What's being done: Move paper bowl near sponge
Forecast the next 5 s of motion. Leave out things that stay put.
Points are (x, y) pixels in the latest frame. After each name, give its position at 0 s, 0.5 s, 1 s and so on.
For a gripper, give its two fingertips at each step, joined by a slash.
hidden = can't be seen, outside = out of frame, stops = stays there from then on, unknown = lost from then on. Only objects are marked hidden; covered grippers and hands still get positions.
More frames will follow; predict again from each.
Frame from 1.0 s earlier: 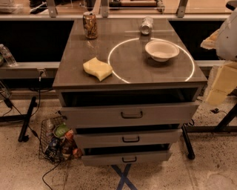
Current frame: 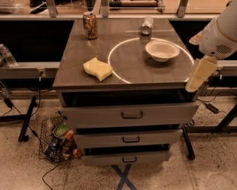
white paper bowl: (162, 50) (162, 50) (162, 50) (162, 50) (162, 50) (162, 49) (161, 50) (153, 50) (144, 48) (131, 51) (123, 54)
robot gripper: (190, 90)/(190, 42) (175, 82)/(179, 41) (163, 75)/(171, 39) (157, 71)/(166, 42) (154, 65)/(160, 47) (155, 58)/(157, 51) (154, 56)/(156, 53) (148, 54)/(150, 51) (141, 52)/(143, 48) (131, 57)/(133, 51) (124, 60)/(125, 55)

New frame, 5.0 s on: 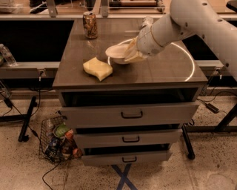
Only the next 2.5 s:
white paper bowl: (123, 54) (119, 57) (116, 60) stops
robot gripper: (124, 60)/(125, 55) (121, 65)/(121, 58) (118, 69)/(116, 62) (131, 64)/(132, 42) (144, 58)/(148, 22) (153, 54)/(158, 9)

